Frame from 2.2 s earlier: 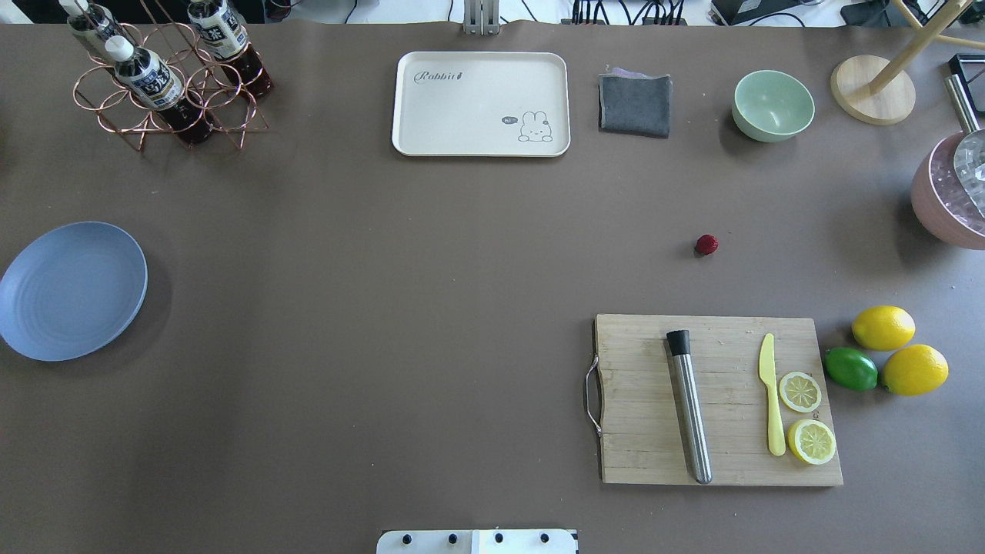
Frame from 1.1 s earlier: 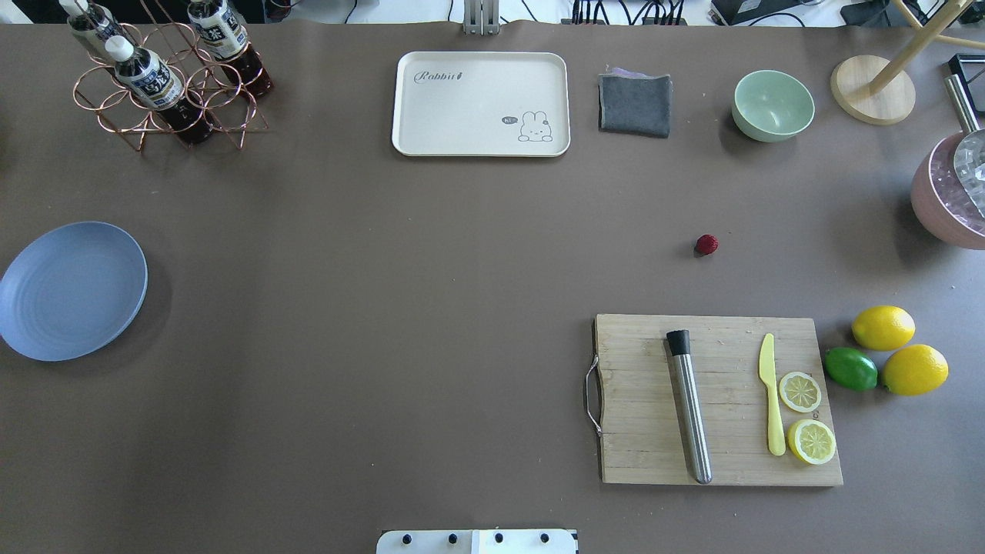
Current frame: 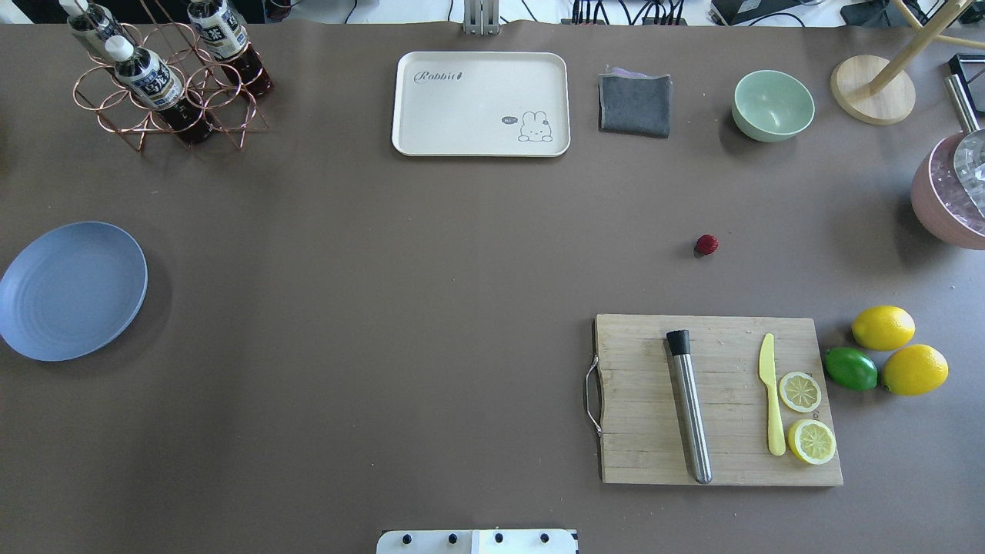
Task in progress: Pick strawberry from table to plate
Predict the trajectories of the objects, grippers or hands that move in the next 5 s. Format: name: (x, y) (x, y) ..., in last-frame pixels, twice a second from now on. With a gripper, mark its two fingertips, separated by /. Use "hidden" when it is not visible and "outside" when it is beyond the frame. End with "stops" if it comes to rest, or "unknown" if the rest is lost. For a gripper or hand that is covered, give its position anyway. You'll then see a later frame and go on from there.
robot's left gripper: outside outside outside outside outside outside outside outside outside outside/(1, 282) outside/(26, 281)

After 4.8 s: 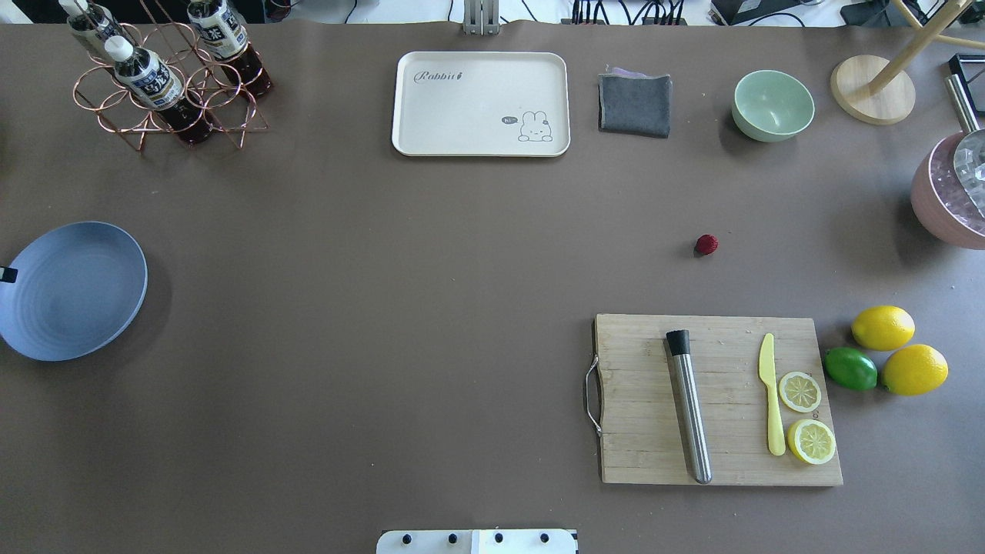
blue plate: (71, 291) (71, 291) (76, 296) (89, 294) (127, 267) (169, 242) (330, 268) (475, 293) (486, 318) stops
robot's left gripper: outside/(21, 279) outside/(23, 286) (17, 286)/(22, 287) (30, 283)/(32, 283) (51, 245)/(53, 245) (152, 247)/(154, 246) (299, 251)/(302, 251) (403, 300)/(406, 299) (422, 330)/(425, 329) (415, 331)/(418, 330) (381, 305)/(415, 295)
robot's right gripper: outside outside outside outside outside (972, 199)/outside (902, 193)/(960, 198) (836, 192)/(894, 201) (773, 199)/(831, 210) (759, 208)/(817, 219) (749, 219)/(807, 229)

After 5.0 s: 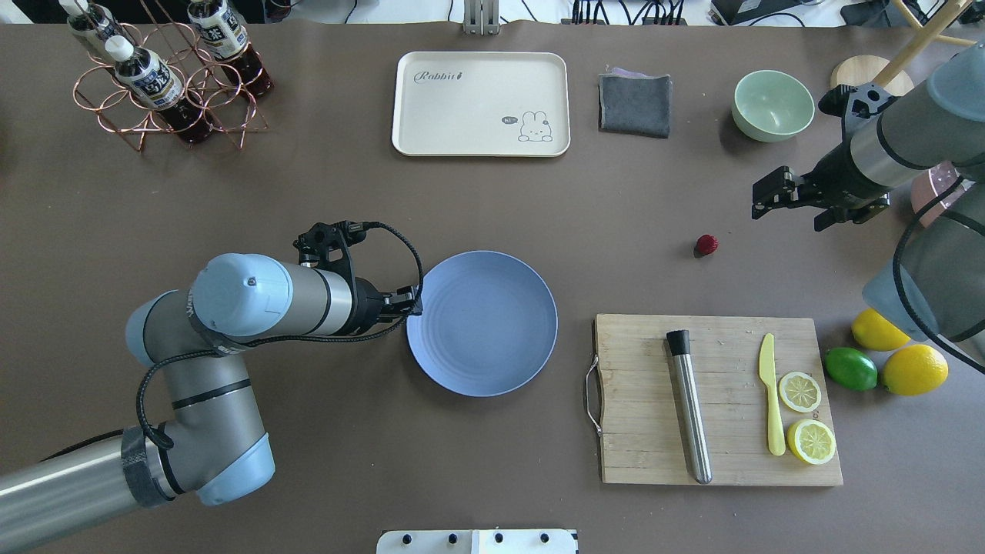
red strawberry: (706, 245) (706, 245) (706, 245) (706, 245) (706, 245) (705, 245) (650, 253) (594, 264) (551, 294) hidden hidden
robot's left gripper: (383, 307)/(416, 298) (318, 275)/(369, 263) (288, 265)/(340, 259) (283, 261)/(335, 255) (282, 261)/(333, 256) (270, 252)/(322, 246) (204, 204)/(254, 216) (90, 194)/(140, 220) outside/(46, 259) outside outside
robot's right gripper: (750, 218)/(808, 228) (713, 226)/(769, 235) (691, 238)/(746, 245) (684, 239)/(738, 246) (684, 242)/(726, 247) (688, 234)/(707, 237) (647, 231)/(667, 235) (578, 265)/(599, 269) (524, 301)/(545, 303) (487, 311)/(508, 312) (472, 315)/(492, 316)

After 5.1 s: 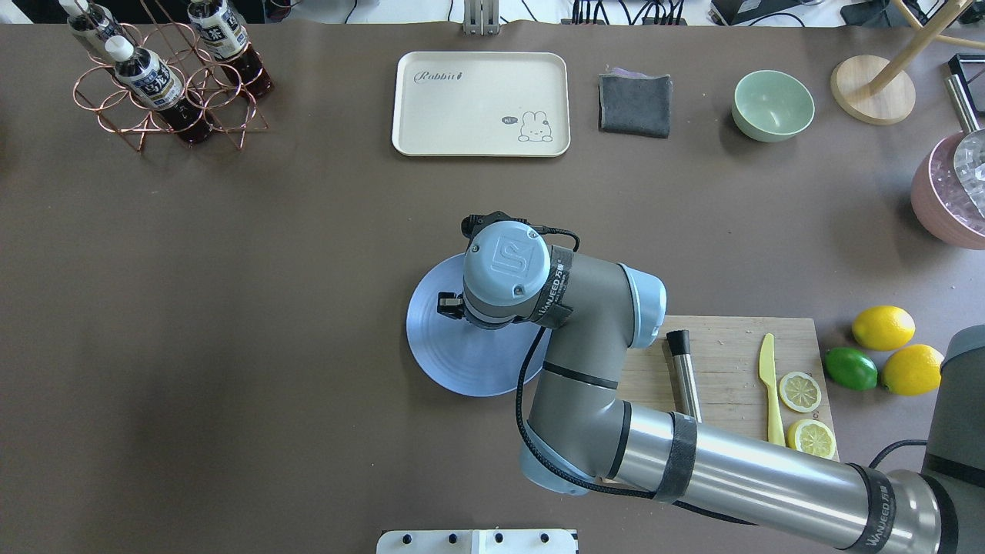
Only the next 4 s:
robot's right gripper: (472, 317)/(492, 318) (459, 318)/(495, 320) (479, 294)/(538, 300) (634, 257)/(695, 255) (855, 234)/(915, 223) outside outside outside outside

